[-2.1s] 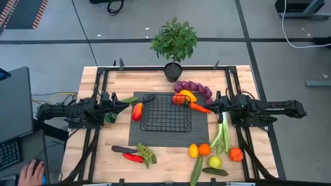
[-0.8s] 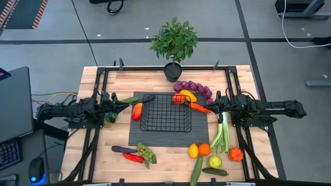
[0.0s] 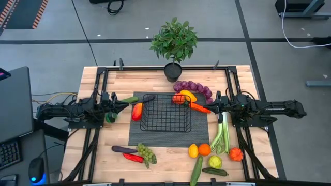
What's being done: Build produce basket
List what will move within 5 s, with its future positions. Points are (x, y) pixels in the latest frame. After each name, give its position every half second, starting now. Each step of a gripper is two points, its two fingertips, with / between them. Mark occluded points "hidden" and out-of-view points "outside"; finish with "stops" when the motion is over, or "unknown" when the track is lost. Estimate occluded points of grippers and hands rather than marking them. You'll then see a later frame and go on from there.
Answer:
orange carrot: (197, 107) (197, 107) (197, 107) (197, 107) (197, 107) (197, 107) (196, 106) (195, 103) (193, 97) (191, 92) (186, 92)
robot's left gripper: (129, 103)/(129, 104) (127, 99)/(127, 101) (127, 96)/(127, 104) (129, 94)/(131, 103) (133, 92)/(135, 100) (131, 95)/(134, 102) (131, 96)/(134, 103) (130, 97)/(133, 103) (130, 97)/(133, 103) (130, 97)/(133, 103) (126, 94)/(130, 99)
robot's right gripper: (203, 107)/(203, 106) (204, 98)/(204, 98) (204, 98)/(204, 98) (207, 92)/(207, 92) (204, 92)/(206, 86) (200, 102)/(204, 95) (202, 110)/(206, 103) (201, 111)/(204, 105) (205, 108)/(206, 106) (204, 99)/(206, 98) (189, 95)/(190, 93)

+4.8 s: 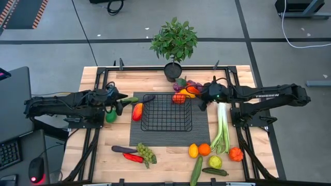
orange carrot: (190, 88) (180, 97) (169, 117) (167, 123) stops
robot's left gripper: (128, 96)/(131, 101) (124, 94)/(129, 98) (124, 94)/(128, 99) (125, 93)/(130, 98) (131, 92)/(134, 99) (134, 96)/(136, 103) (134, 100)/(136, 107) (131, 99)/(134, 106) stops
robot's right gripper: (195, 95)/(196, 93) (184, 104)/(185, 101) (182, 107)/(185, 99) (205, 105)/(211, 100) (206, 115)/(213, 111) (201, 101)/(208, 96) (198, 100)/(203, 95) (195, 97)/(199, 91) (195, 95)/(199, 89) (191, 96)/(194, 90) (189, 94)/(192, 88)

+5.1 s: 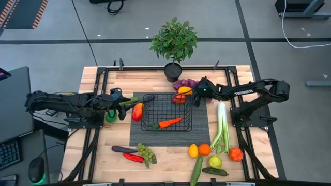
yellow mango: (187, 91) (187, 91) (187, 91) (192, 91) (189, 94) (183, 100) (174, 108) (168, 113) stops
robot's left gripper: (131, 100)/(134, 106) (131, 100)/(134, 106) (131, 100)/(134, 106) (131, 99)/(134, 106) (132, 98)/(135, 104) (131, 95)/(134, 101) (132, 95)/(136, 100) (134, 95)/(138, 100) (135, 99)/(139, 105) stops
robot's right gripper: (189, 94)/(192, 87) (188, 95)/(191, 89) (189, 94)/(191, 89) (193, 93)/(195, 88) (193, 88)/(196, 83) (184, 97)/(186, 91) (180, 108)/(183, 100) (192, 97)/(199, 90) (202, 87)/(211, 82) (204, 91)/(212, 83) (202, 91)/(209, 82)

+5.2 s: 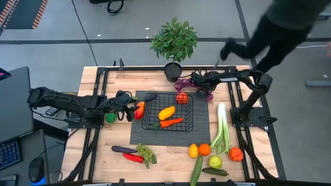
string of purple onions: (195, 86) (197, 86) (196, 86) (192, 91) (185, 96) (178, 101) (170, 105) (164, 111) (166, 113) stops
small orange pumpkin: (182, 98) (184, 98) (186, 98) (190, 97) (193, 94) (195, 92) (198, 90) (197, 90) hidden hidden hidden
robot's left gripper: (136, 101)/(140, 107) (136, 101)/(140, 107) (136, 100)/(140, 107) (136, 100)/(140, 106) (136, 100)/(140, 106) (136, 100)/(140, 106) (136, 101)/(140, 107) (136, 104)/(139, 111) stops
robot's right gripper: (203, 91)/(210, 83) (206, 88)/(210, 83) (207, 88)/(212, 85) (202, 90)/(207, 86) (192, 93)/(196, 89) (179, 99)/(183, 95) (175, 100)/(179, 96) (176, 105)/(182, 98) (178, 101)/(184, 94) (193, 89)/(202, 84) (196, 89)/(205, 84)

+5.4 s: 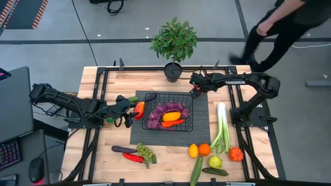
small orange pumpkin: (197, 87) (198, 85) (197, 86) (193, 90) (190, 93) (174, 103) (172, 109) (174, 123) (177, 125) stops
robot's left gripper: (136, 106)/(139, 113) (136, 106)/(139, 113) (136, 106)/(139, 113) (136, 106)/(139, 113) (136, 105)/(139, 111) (136, 106)/(140, 112) (138, 105)/(141, 112) (136, 107)/(139, 113) (136, 106)/(139, 113) (129, 106)/(134, 113) (130, 107)/(136, 115)
robot's right gripper: (197, 91)/(205, 87) (197, 88)/(205, 83) (196, 90)/(202, 86) (198, 91)/(204, 87) (193, 98)/(198, 93) (176, 110)/(180, 102) (174, 113)/(178, 104) (173, 115)/(179, 104) (172, 117)/(177, 106) stops

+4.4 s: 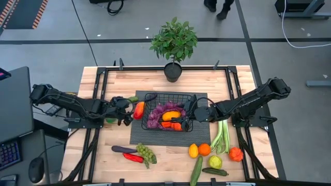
orange carrot: (169, 123) (169, 123) (169, 123) (169, 123) (170, 123) (171, 123) (171, 123) (173, 122) (178, 122) stops
yellow mango: (171, 116) (171, 116) (171, 116) (171, 116) (172, 115) (172, 115) (172, 115) (174, 115) (183, 116) stops
string of purple onions: (166, 113) (166, 113) (166, 113) (166, 113) (167, 113) (167, 113) (167, 113) (169, 113) (175, 112) stops
small orange pumpkin: (178, 125) (178, 125) (178, 125) (178, 125) (178, 125) (182, 125) (182, 125) (184, 126) (192, 127) stops
red-yellow mango: (139, 110) (139, 110) (142, 106) (142, 105) (143, 104) (143, 104) (142, 104) (140, 102) (147, 109) (153, 113) (158, 118)
black wire basket: (168, 112) (168, 112) (168, 112) (168, 112) (169, 112) (169, 112) (169, 112) (172, 112) (179, 112) stops
robot's left gripper: (129, 107)/(134, 113) (129, 106)/(135, 114) (132, 106)/(139, 115) (136, 104)/(142, 113) (137, 100)/(144, 108) (136, 101)/(142, 110) (135, 104)/(140, 110) (134, 101)/(138, 108) (142, 105)/(145, 115) (158, 103)/(160, 113) (159, 111)/(160, 121)
robot's right gripper: (172, 117)/(176, 106) (172, 117)/(176, 106) (172, 118)/(177, 107) (172, 118)/(177, 107) (173, 118)/(177, 107) (173, 118)/(178, 107) (174, 119)/(179, 108) (175, 123)/(180, 112) (178, 123)/(182, 113) (190, 116)/(197, 108) (200, 114)/(209, 108)

